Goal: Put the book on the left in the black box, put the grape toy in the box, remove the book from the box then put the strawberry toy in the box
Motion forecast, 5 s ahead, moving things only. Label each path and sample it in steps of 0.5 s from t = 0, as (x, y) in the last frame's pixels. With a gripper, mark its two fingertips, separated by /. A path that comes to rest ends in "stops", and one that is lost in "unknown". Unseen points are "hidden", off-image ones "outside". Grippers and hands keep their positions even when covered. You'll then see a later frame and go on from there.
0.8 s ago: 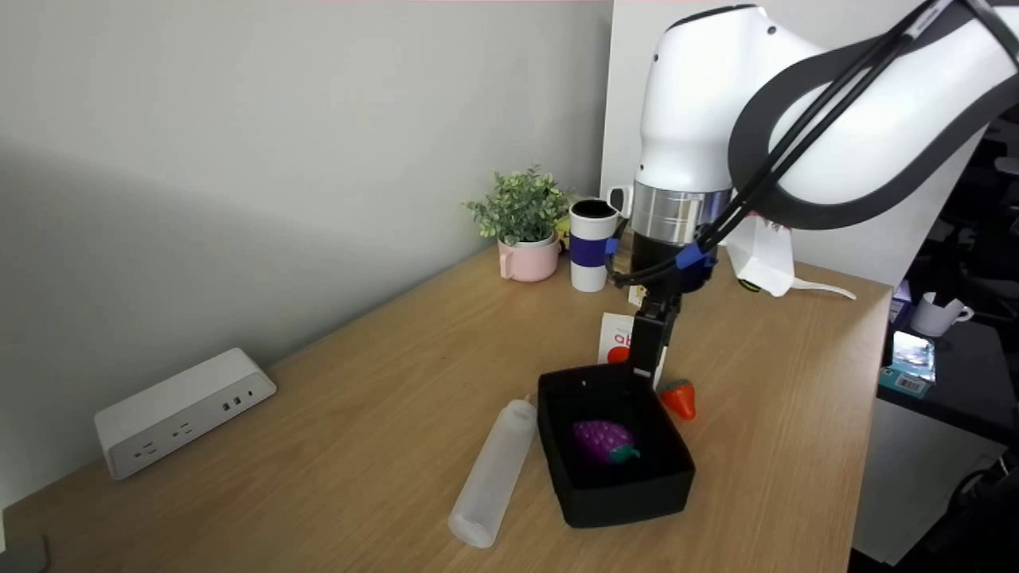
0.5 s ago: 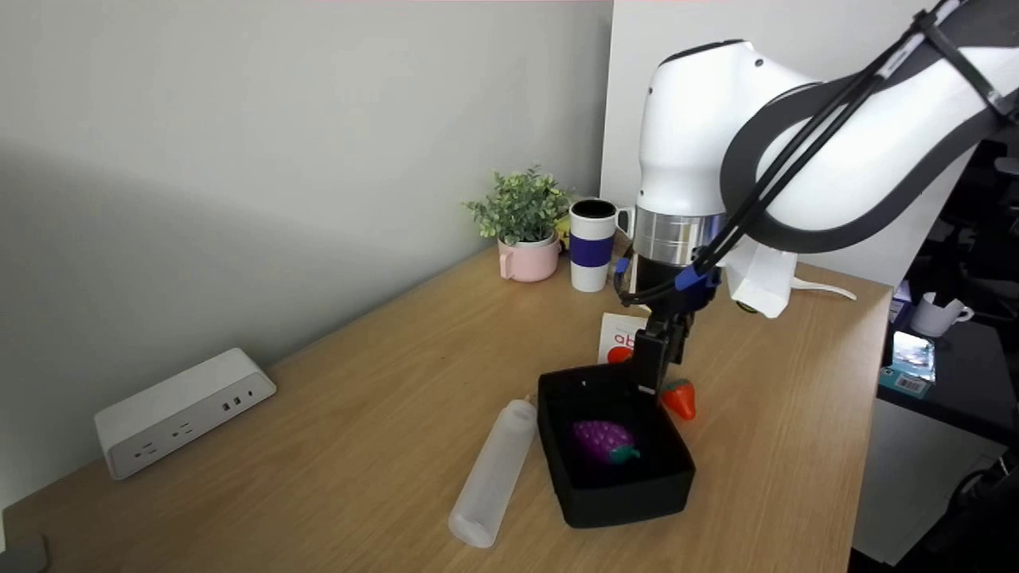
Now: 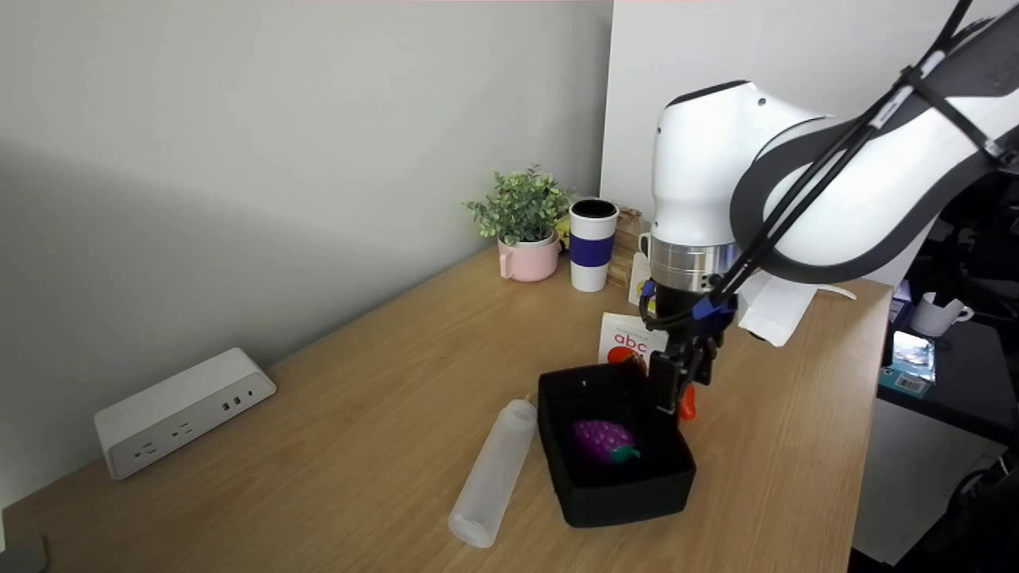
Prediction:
purple grape toy: (605, 441) (614, 429) (632, 420) (645, 415) stops
gripper: (698, 383)/(670, 423) (715, 387)/(683, 423) (722, 388)/(690, 424) (718, 387)/(686, 424) (711, 384)/(681, 424) (709, 362)/(677, 405) (749, 364)/(734, 412) (760, 371)/(772, 424) (715, 371)/(717, 419) (709, 379)/(709, 426) (701, 369)/(695, 413)

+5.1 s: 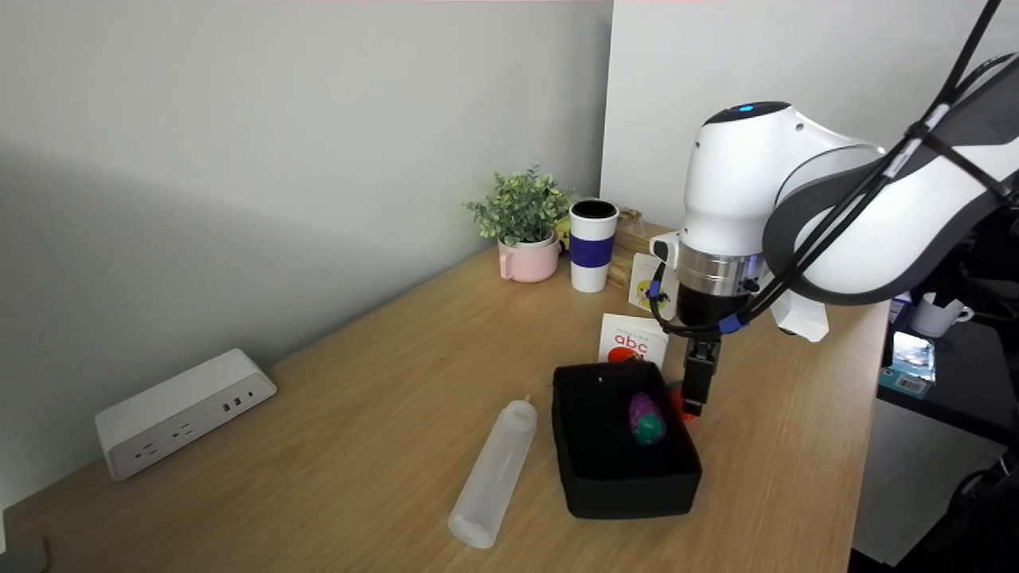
red strawberry toy: (678, 398) (678, 398) (678, 398) (678, 399) (676, 401) (675, 401) (688, 407) (702, 401) (690, 380) (646, 375) (629, 393)
gripper: (699, 368)/(693, 411) (692, 363)/(683, 404) (686, 371)/(677, 412) (681, 378)/(673, 413) (674, 389)/(668, 409) (674, 389)/(669, 409) (685, 394)/(679, 415) (700, 387)/(693, 410) (689, 359)/(684, 385) (646, 351)/(638, 376) (623, 373)/(616, 394)

